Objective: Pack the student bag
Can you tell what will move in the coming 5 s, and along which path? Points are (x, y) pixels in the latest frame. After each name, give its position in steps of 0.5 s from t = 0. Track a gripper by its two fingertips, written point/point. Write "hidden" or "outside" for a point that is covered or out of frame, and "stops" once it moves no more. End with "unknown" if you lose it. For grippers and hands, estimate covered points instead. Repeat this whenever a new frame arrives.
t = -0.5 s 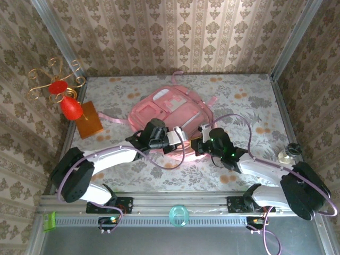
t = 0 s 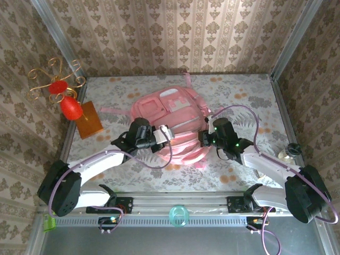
robot's left gripper: (170, 135)/(171, 136) (172, 129)/(178, 142) (176, 134)/(180, 145) (178, 137)/(178, 138) (170, 135)/(172, 146) (179, 134)/(181, 145) (177, 140)/(177, 140) (173, 141)/(173, 142) (173, 139)/(173, 139) (188, 130)/(188, 131) (169, 112)/(178, 125)
robot's right gripper: (200, 134)/(200, 134) (189, 140)/(189, 140) (189, 140)/(189, 140) (192, 140)/(192, 140) (188, 142)/(188, 142) (184, 142)/(184, 142) (185, 144)/(185, 144) (187, 139)/(187, 139) (187, 134)/(187, 134) (200, 127)/(209, 124) (218, 111)/(240, 110)

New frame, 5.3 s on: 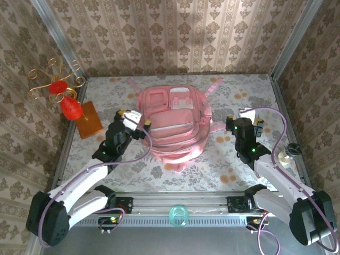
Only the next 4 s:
robot's left gripper: (127, 111)/(147, 119) (101, 124)/(121, 126) (104, 116)/(123, 119) (104, 120)/(122, 120) stops
robot's right gripper: (234, 117)/(255, 120) (239, 123)/(259, 127) (229, 118)/(248, 119) stops

